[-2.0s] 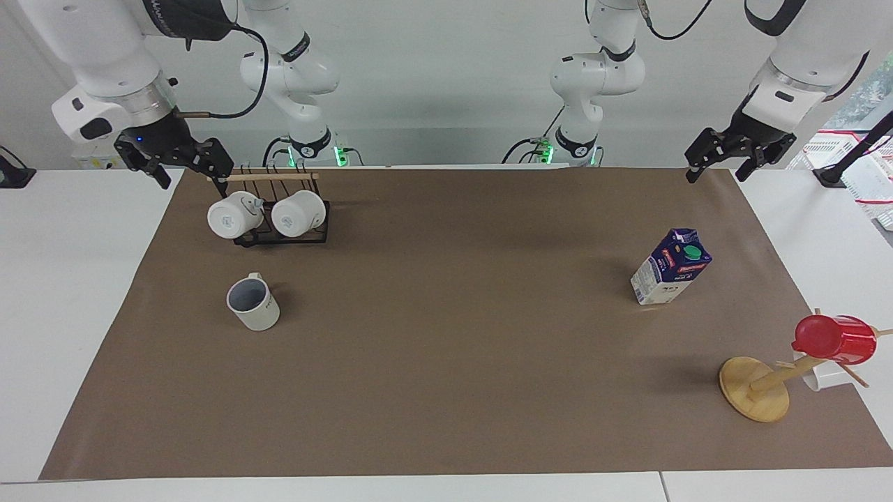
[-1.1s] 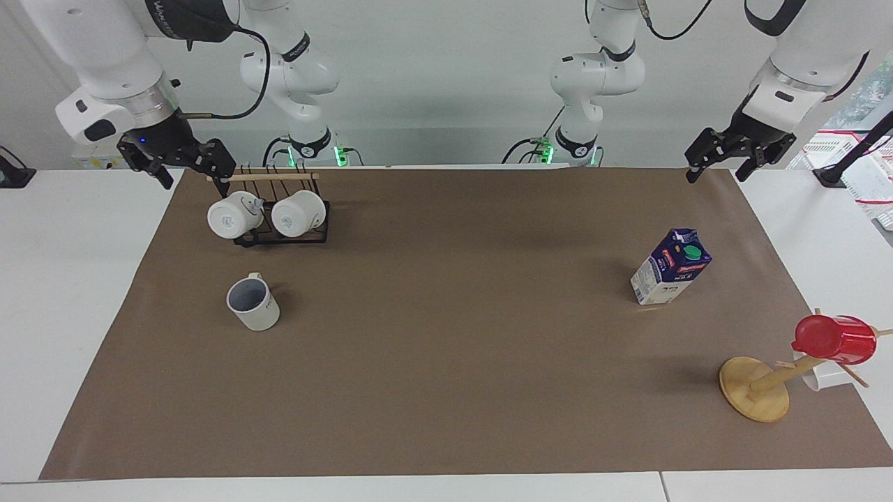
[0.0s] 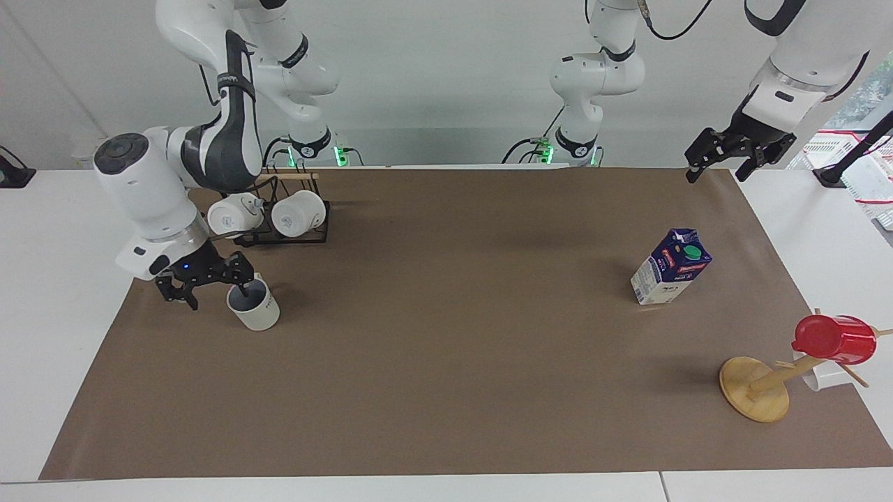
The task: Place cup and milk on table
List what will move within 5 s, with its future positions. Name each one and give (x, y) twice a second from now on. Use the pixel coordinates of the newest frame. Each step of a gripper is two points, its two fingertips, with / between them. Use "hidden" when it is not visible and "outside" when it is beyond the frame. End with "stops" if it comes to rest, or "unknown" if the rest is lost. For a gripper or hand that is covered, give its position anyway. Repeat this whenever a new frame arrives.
white cup with dark interior: (253, 301) (253, 301) (255, 301) (280, 302) (367, 300) (415, 293) (424, 288) stops
blue and white milk carton: (670, 268) (670, 268) (670, 268) (670, 268) (670, 268) (670, 268) (670, 268) (674, 267) (679, 266) (639, 273) (552, 278)
robot's left gripper: (694, 179)/(740, 177) (695, 179)/(741, 177) (690, 194)/(736, 192) (692, 217)/(735, 213) (685, 228)/(726, 225) (674, 246)/(714, 242) (675, 252)/(714, 249) (682, 261)/(703, 259) (696, 251)/(715, 249) (645, 255)/(665, 251) (552, 261)/(571, 257)
robot's right gripper: (198, 306)/(245, 294) (212, 317)/(254, 303) (231, 319)/(247, 313) (252, 314)/(254, 313) (352, 309)/(354, 308) (400, 304)/(402, 303) (412, 294)/(414, 294) (404, 297)/(411, 295) (337, 287)/(381, 280) (224, 226)/(274, 230) (168, 181)/(219, 188)

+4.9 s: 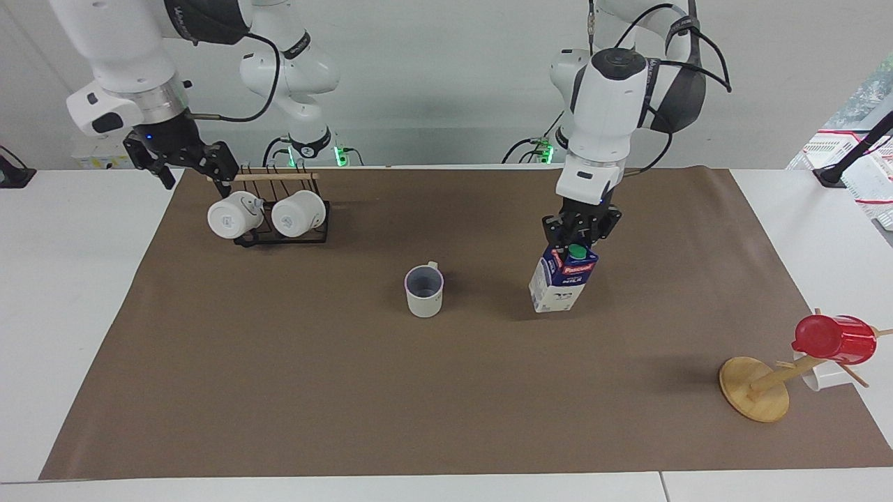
blue and white milk carton: (562, 278) (506, 284) (485, 286) (476, 280) stops
robot's left gripper: (562, 261)/(581, 257) (495, 270)/(514, 266) (479, 273)/(498, 268) (470, 270)/(488, 266) (466, 268)/(485, 264) (457, 264)/(498, 255) (520, 237)/(563, 225) (621, 234)/(665, 226) (686, 199)/(731, 197) (699, 189)/(745, 187) (690, 193)/(735, 192)

